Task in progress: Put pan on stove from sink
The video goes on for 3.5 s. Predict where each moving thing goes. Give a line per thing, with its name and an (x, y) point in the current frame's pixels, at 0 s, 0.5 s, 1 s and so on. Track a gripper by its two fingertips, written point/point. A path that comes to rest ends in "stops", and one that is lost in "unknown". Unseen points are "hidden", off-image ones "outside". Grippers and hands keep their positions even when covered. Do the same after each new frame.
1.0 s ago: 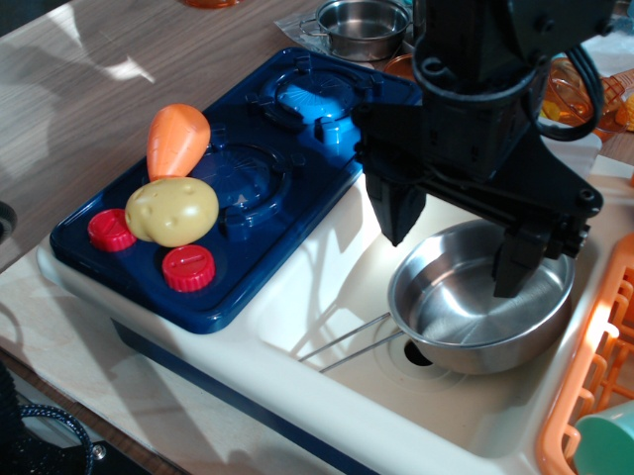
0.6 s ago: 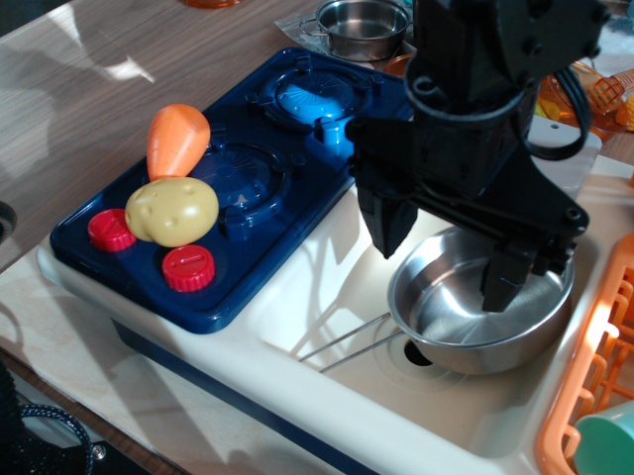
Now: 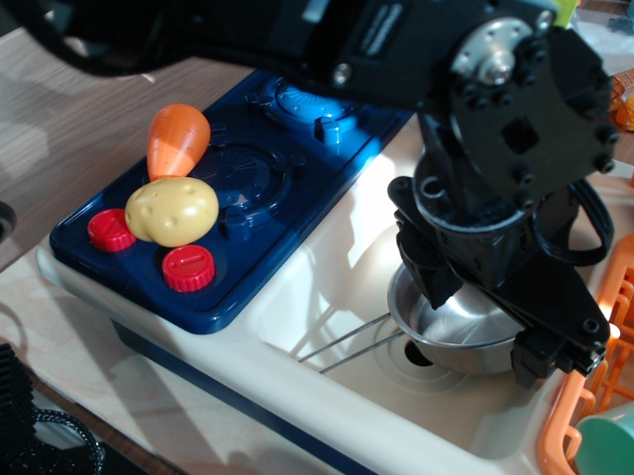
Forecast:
steel pan with wire handle: (475, 299) (475, 299) (475, 299) (471, 292) (460, 265) (424, 192) (381, 124) (340, 67)
black robot gripper: (437, 308)/(525, 387) (433, 323)/(514, 398) (432, 339)/(491, 402) (465, 347)/(498, 382) (475, 323)/(498, 346) (456, 268)/(477, 286) (427, 196)/(448, 215) (391, 105)/(410, 123)

